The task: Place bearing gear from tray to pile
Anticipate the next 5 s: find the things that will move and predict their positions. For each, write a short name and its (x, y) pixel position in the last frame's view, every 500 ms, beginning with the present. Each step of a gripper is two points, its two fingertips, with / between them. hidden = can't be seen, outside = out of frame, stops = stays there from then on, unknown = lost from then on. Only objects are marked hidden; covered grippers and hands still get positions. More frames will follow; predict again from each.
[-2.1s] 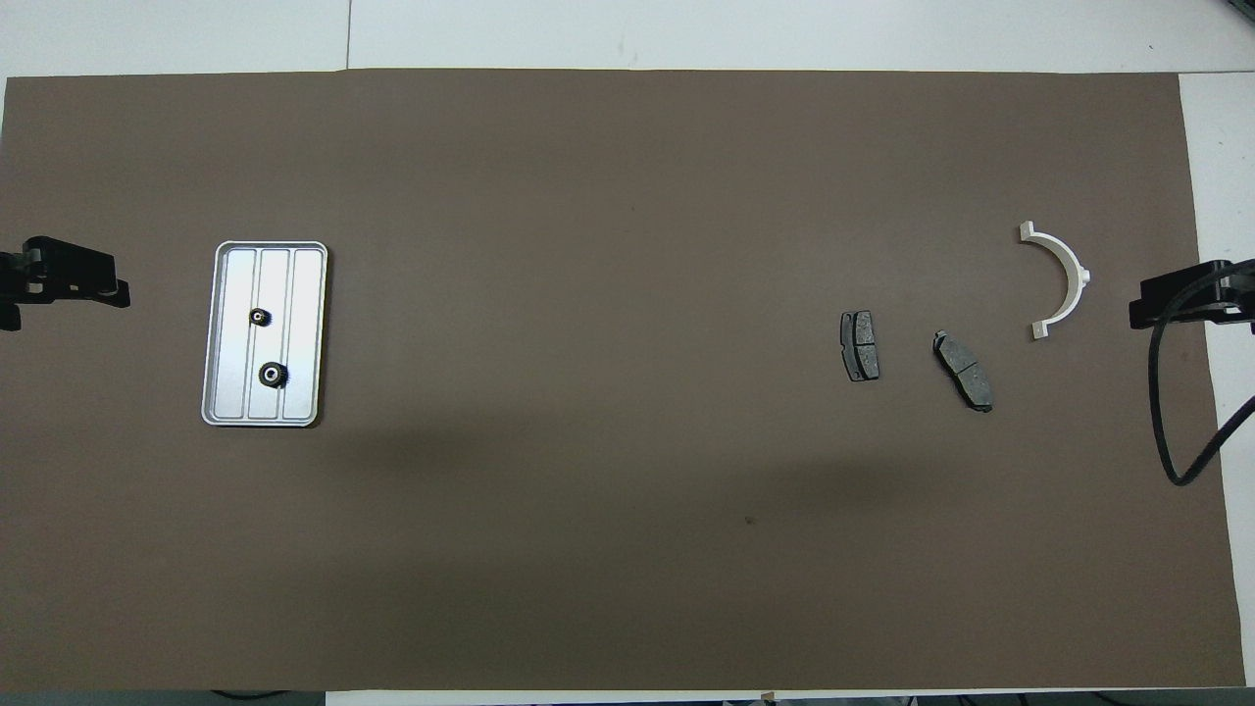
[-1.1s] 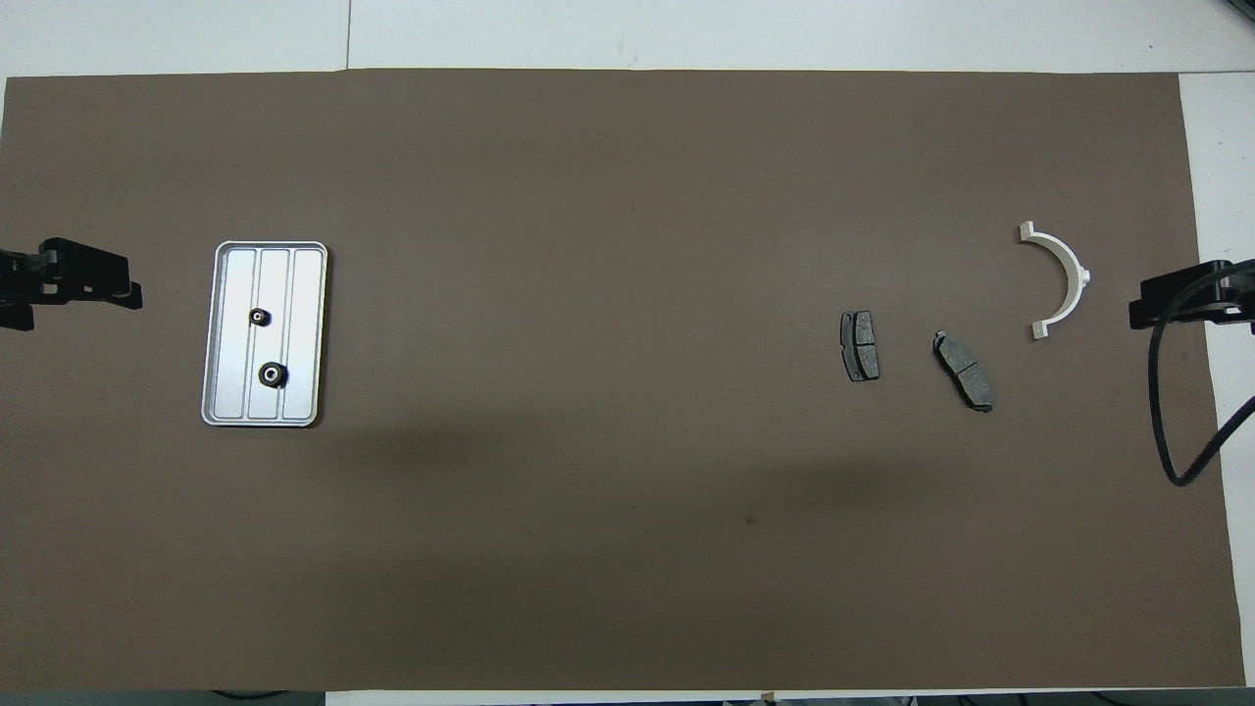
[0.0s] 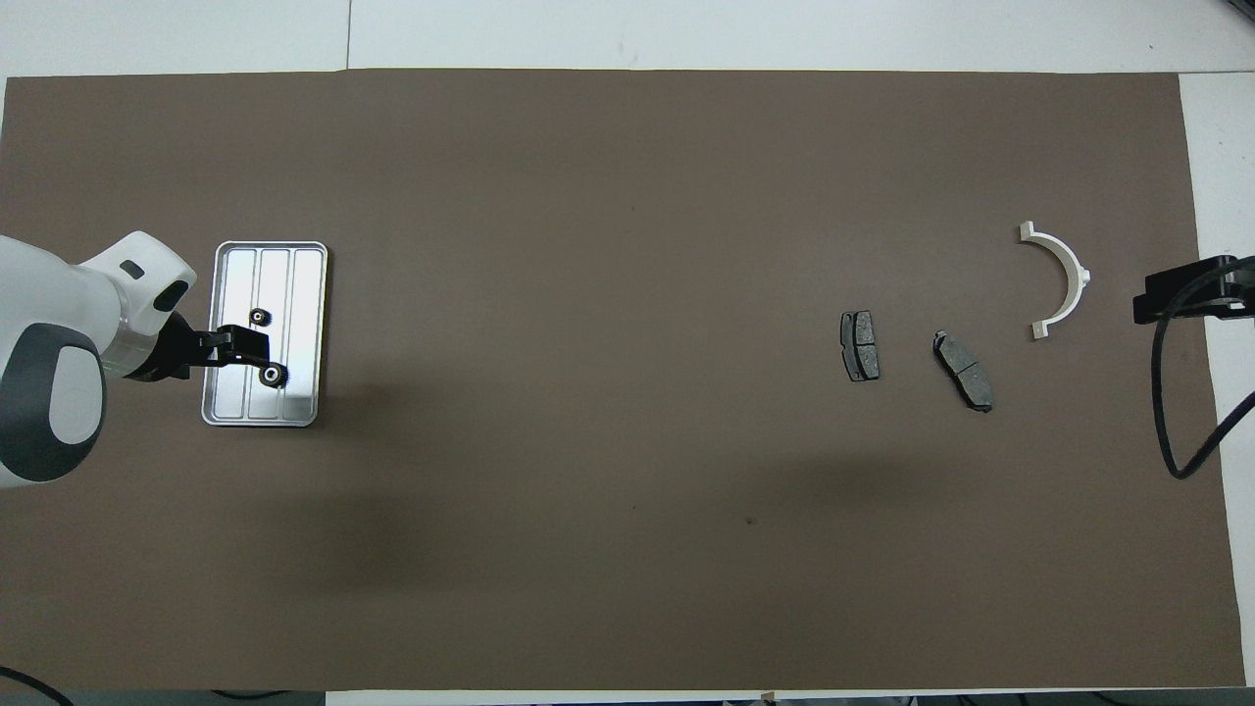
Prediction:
larger black bearing gear: (273, 375) (273, 375) (273, 375) (273, 374) (273, 367) (276, 328) hidden hidden (541, 320) stops
robot's left gripper: (256, 355)/(180, 366) (281, 361)/(216, 370) (295, 364)/(232, 374) (292, 365)/(242, 373) (276, 361)/(251, 365) (353, 299)/(326, 309) (545, 303)/(522, 316) (552, 297)/(531, 310) (548, 308)/(527, 321) (546, 299)/(507, 323) (431, 264)/(365, 296)
robot's right gripper: outside/(1145, 309) outside/(1146, 310) outside/(1144, 311) (1252, 312)/(1139, 306) (1248, 314)/(1135, 308) (1248, 314)/(1136, 308) outside/(1145, 304) (1249, 291)/(1140, 290) (1239, 288)/(1132, 286) (1239, 286)/(1132, 285) (1212, 227)/(1105, 231)

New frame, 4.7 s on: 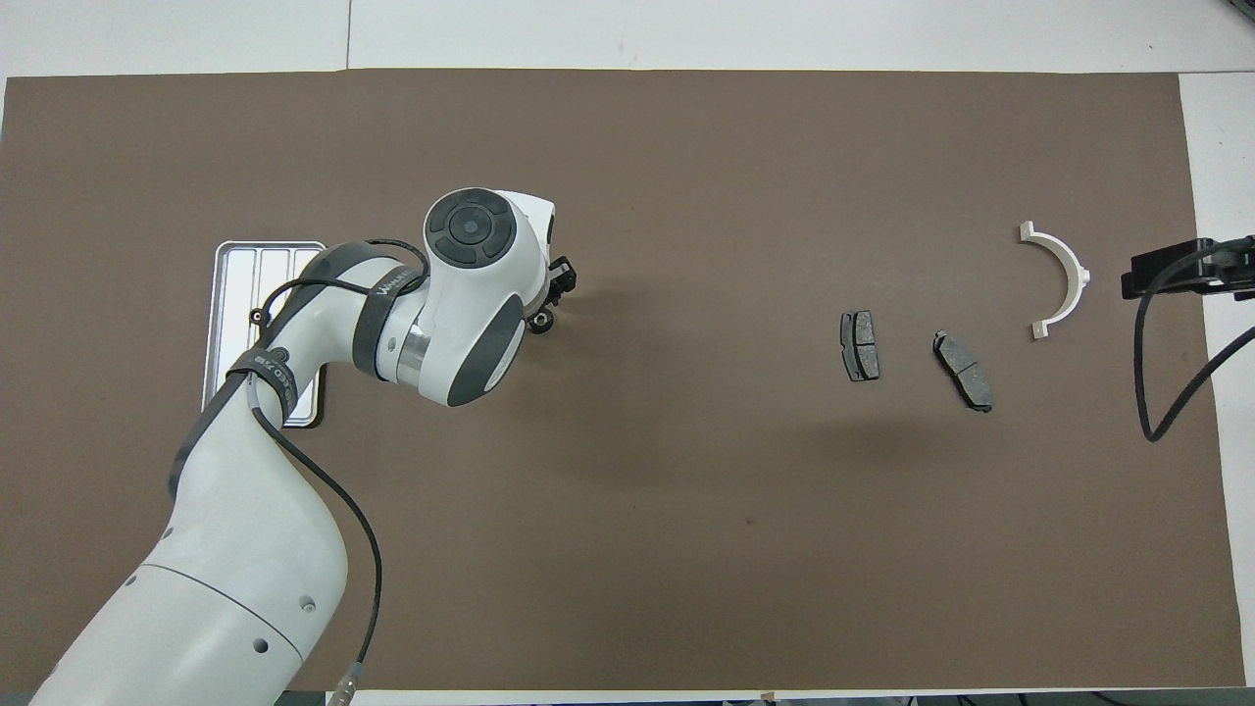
robot's left gripper: (530, 282)/(475, 317) (377, 260)/(306, 288) (295, 285)/(229, 292) (283, 309)/(232, 312) (283, 318)/(233, 322) (282, 312)/(232, 316) (276, 316)/(243, 319) (266, 315)/(249, 317) (263, 316)/(246, 317) (251, 308)/(232, 310) (246, 300)/(228, 302)
robot's right gripper: (1240, 276)/(1133, 275) (1140, 192)/(1037, 197) (853, 225)/(758, 219) (700, 285)/(610, 270) (611, 341)/(532, 329) (606, 331)/(530, 329) (593, 315)/(521, 314) (582, 305)/(513, 304) (577, 306)/(508, 306) stops

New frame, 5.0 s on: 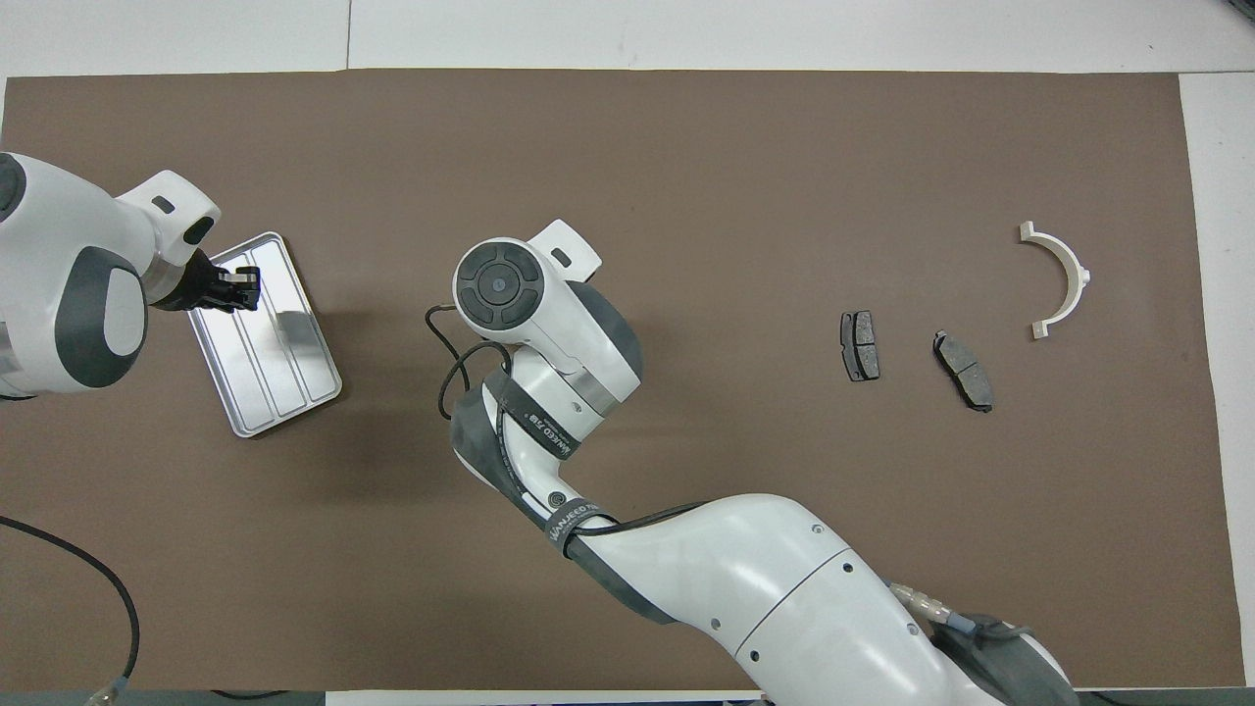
smaller black bearing gear: (245, 300) (255, 294) (260, 294) (304, 289) hidden hidden hidden hidden hidden (637, 328) (637, 328)
robot's left gripper: (247, 300)/(229, 302) (256, 296)/(238, 299) (263, 296)/(245, 299) (308, 291)/(290, 296) (431, 280)/(415, 288) (614, 298)/(598, 307) (644, 325)/(629, 333) (643, 322)/(622, 334) (648, 315)/(603, 340) (574, 242)/(515, 286) (404, 201)/(333, 247)
robot's right gripper: (572, 313)/(505, 313) (570, 316)/(513, 317) (550, 315)/(525, 315) (588, 290)/(563, 289) (722, 199)/(694, 199) (962, 140)/(932, 145) (998, 188)/(971, 194) (969, 245)/(944, 252) (958, 263)/(934, 269) (959, 263)/(929, 271) (945, 248)/(878, 260)

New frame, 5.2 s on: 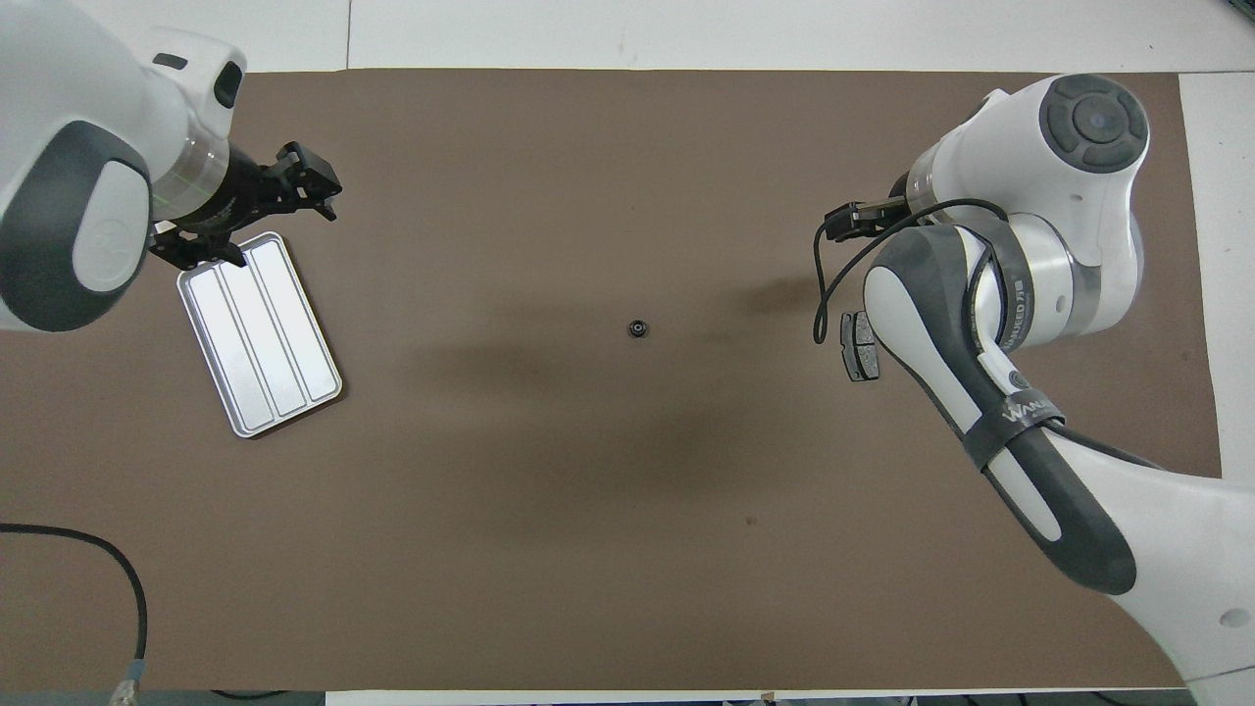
robot's left gripper: (326, 210)/(244, 253) (208, 244)/(109, 286) (136, 291)/(32, 323) (146, 296)/(41, 326) (141, 313)/(34, 343) (154, 325)/(48, 354) stops
robot's right gripper: (915, 224)/(841, 232) (800, 235)/(717, 241) (710, 286)/(631, 292) (698, 292)/(625, 298) (681, 301)/(611, 307) (682, 308)/(615, 313) (681, 317)/(614, 323) (663, 327)/(603, 333) (662, 327)/(614, 331) (647, 326)/(630, 327) (707, 274)/(690, 275)

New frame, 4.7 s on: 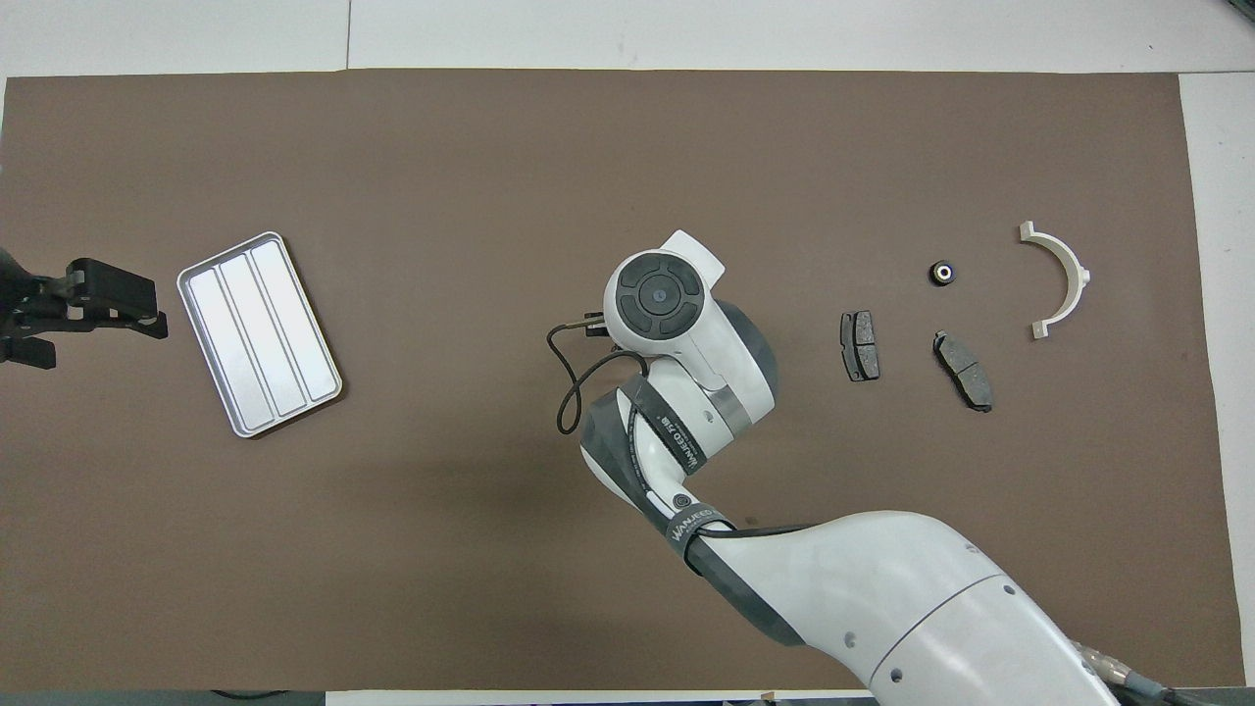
robot's right gripper: (652, 321)/(635, 322) (750, 247)/(732, 248) (890, 204)/(872, 207) (894, 232)/(877, 235) (885, 261)/(869, 265) (891, 262)/(864, 268) (929, 236)/(860, 250) (1054, 195)/(966, 207) (1197, 272)/(1088, 281) (1251, 320)/(1141, 322) (1250, 322)/(1140, 323)

